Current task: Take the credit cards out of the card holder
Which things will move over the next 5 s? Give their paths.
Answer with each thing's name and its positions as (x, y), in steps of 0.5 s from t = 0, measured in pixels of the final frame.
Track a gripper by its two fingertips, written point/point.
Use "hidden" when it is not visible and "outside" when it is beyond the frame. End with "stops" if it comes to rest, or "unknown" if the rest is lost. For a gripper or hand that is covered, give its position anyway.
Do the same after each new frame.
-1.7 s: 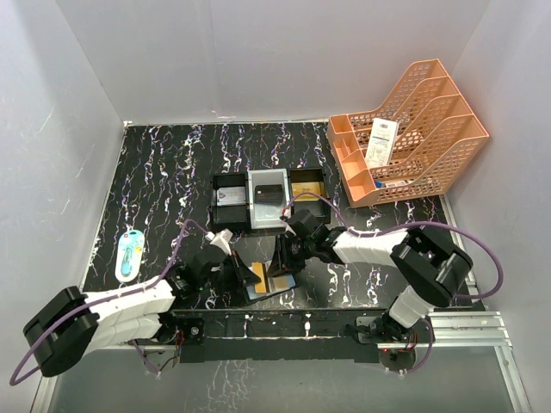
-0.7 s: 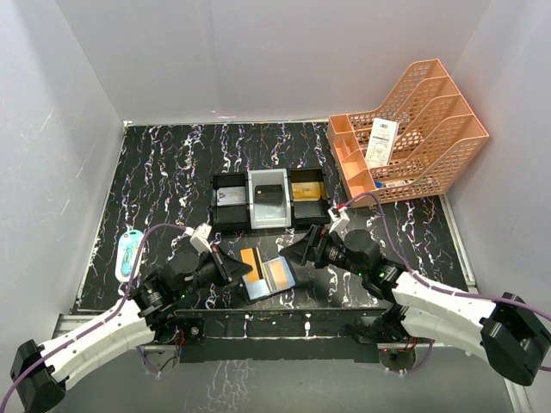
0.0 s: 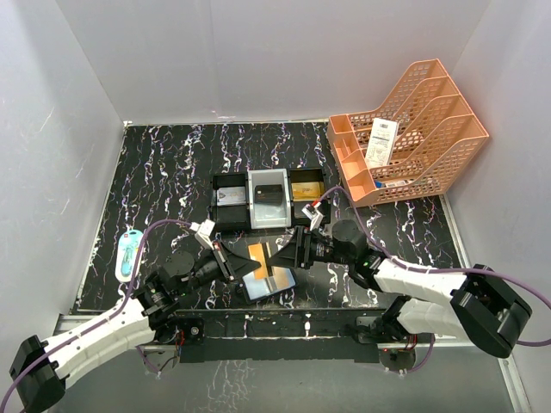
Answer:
orange card with black stripe: (260, 261) (262, 262) (265, 263) (267, 263) (272, 251) (293, 221) (308, 197) (300, 192) hidden hidden hidden
robot's left gripper: (260, 263)/(260, 263) (263, 267)/(264, 267) (264, 266)/(264, 266) (267, 267)/(267, 267) (259, 267)/(266, 267) (244, 269)/(259, 265) (237, 268)/(255, 263) stops
robot's right gripper: (267, 261)/(273, 261) (266, 262)/(269, 262) (269, 262)/(269, 262) (269, 264)/(269, 264) (273, 255)/(273, 255) (294, 216)/(295, 216) (315, 199)/(317, 198) (309, 188)/(310, 187) (307, 186)/(308, 184) (305, 186)/(306, 184) (305, 194)/(307, 188)

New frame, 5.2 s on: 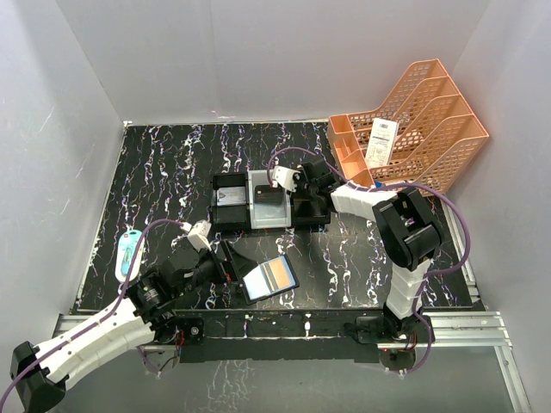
robot's left gripper: (236, 265)/(257, 262) (238, 265)/(258, 263) (240, 268)/(260, 265) (242, 268)/(260, 263) (252, 279)/(272, 273) (252, 284)/(275, 278) (244, 284)/(263, 279) (244, 284)/(259, 280) (240, 285)/(258, 279) (240, 285)/(254, 281) (240, 285)/(250, 283)
robot's right gripper: (306, 190)/(307, 183) (307, 194)/(310, 182) (301, 180)/(310, 165) (301, 184)/(329, 174) (292, 230)/(311, 231) (288, 248)/(301, 249) (276, 264)/(286, 264) (277, 271)/(285, 270) (275, 269)/(283, 268) (275, 272)/(282, 272) (273, 272)/(280, 272)

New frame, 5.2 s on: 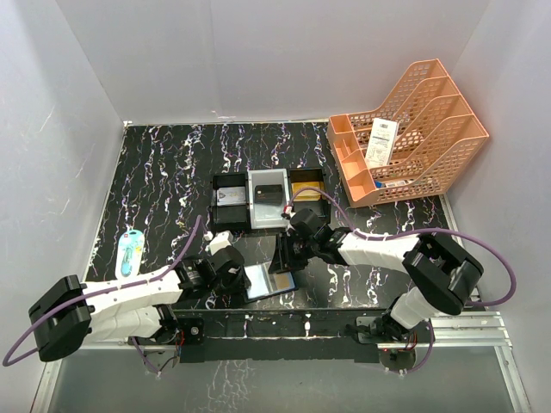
robot's right gripper: (269, 271)/(276, 271) (277, 269)/(285, 269) (278, 270)/(286, 270) (270, 271)/(277, 271) (278, 270)/(288, 270) (279, 270)/(288, 270) (280, 264)/(289, 264) (278, 270)/(287, 269) (275, 271)/(283, 271) (273, 269)/(282, 269) (279, 271)/(288, 271)

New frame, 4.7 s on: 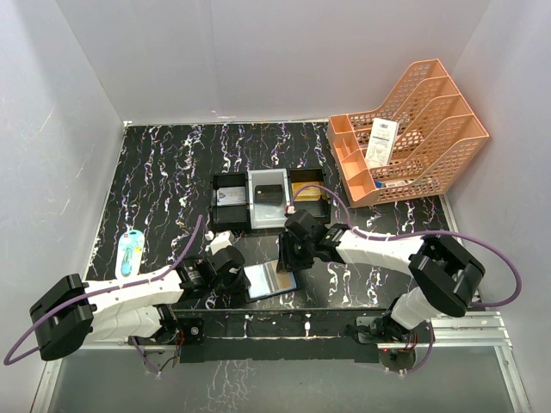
orange card with black stripe: (279, 275) (279, 275) (279, 275) (279, 275) (280, 275) (279, 274) (277, 274) (276, 274) (273, 274) (268, 276) (262, 278)
robot's right gripper: (278, 270)/(287, 269) (279, 272)/(288, 271) (277, 273)/(282, 273) (278, 269)/(287, 269) (278, 272)/(288, 270) (282, 271)/(287, 270) (278, 269)/(282, 268) (271, 270)/(276, 269) (267, 272)/(276, 269) (259, 274)/(275, 269) (256, 275)/(277, 269)

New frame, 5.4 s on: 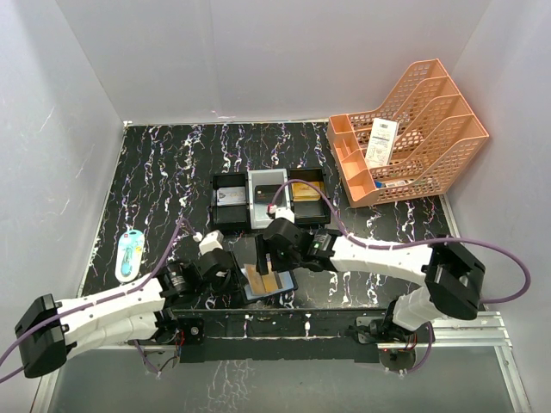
card holder with clear sleeves: (269, 281) (269, 281) (269, 281) (271, 279) (274, 278) (274, 278) (275, 278) (275, 278) (275, 278) stops
robot's left gripper: (235, 283)/(247, 280) (232, 281)/(245, 277) (243, 281)/(252, 278) (245, 282)/(254, 279) (249, 284)/(255, 282) (249, 284)/(255, 282) (249, 284)/(254, 283) (249, 284)/(254, 283) (250, 283)/(254, 283) stops
robot's right gripper: (258, 268)/(279, 264) (254, 269)/(268, 267) (254, 282)/(263, 281) (255, 283)/(265, 282) (254, 278)/(264, 277) (263, 278)/(272, 277) (263, 279)/(268, 279) (266, 279)/(268, 279) (267, 278)/(269, 278) (271, 275)/(272, 275) (278, 273)/(279, 273)

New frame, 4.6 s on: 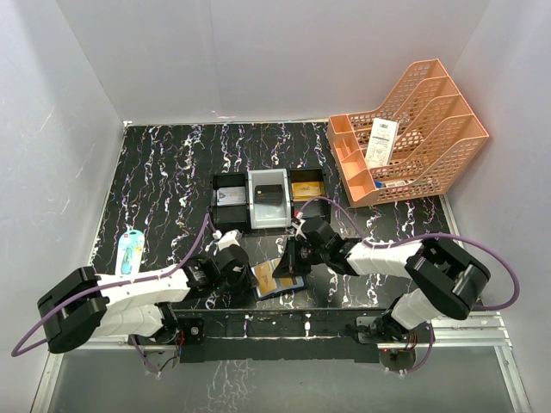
robot's right gripper: (273, 275)/(274, 275) (278, 273)/(279, 273) (280, 274)/(284, 275) (273, 279)/(275, 279) (274, 277)/(276, 278) (275, 277)/(277, 278) (277, 275)/(279, 276) (282, 272)/(283, 273) (284, 272)/(288, 273) (278, 275)/(282, 277) (275, 277)/(276, 277)

